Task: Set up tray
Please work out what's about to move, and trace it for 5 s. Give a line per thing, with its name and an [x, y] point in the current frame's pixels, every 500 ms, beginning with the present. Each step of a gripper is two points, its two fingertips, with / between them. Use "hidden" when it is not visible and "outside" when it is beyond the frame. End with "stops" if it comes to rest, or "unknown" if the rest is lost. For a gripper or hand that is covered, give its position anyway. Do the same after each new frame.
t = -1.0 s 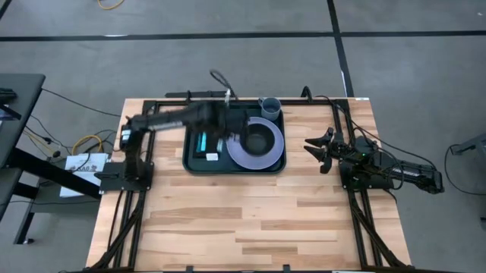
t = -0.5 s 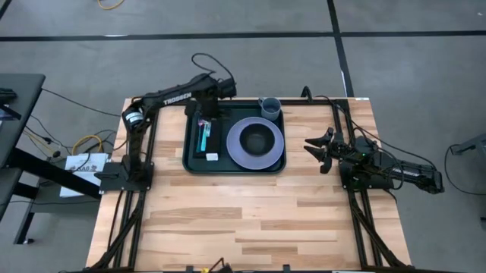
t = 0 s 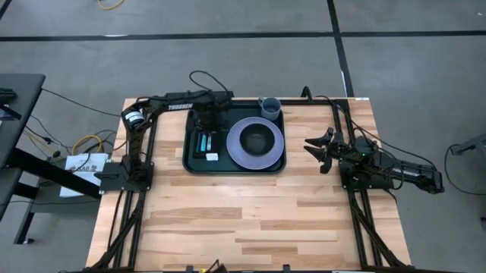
robot's left gripper: [211, 136]/[211, 136] [212, 137]/[213, 137] [210, 140]/[214, 141] [212, 136]/[217, 136] [241, 111]/[246, 114] [252, 100]/[254, 108] [192, 151]/[188, 159] [176, 154]/[175, 160] [185, 156]/[184, 162] [189, 156]/[188, 162] [189, 154]/[190, 160]

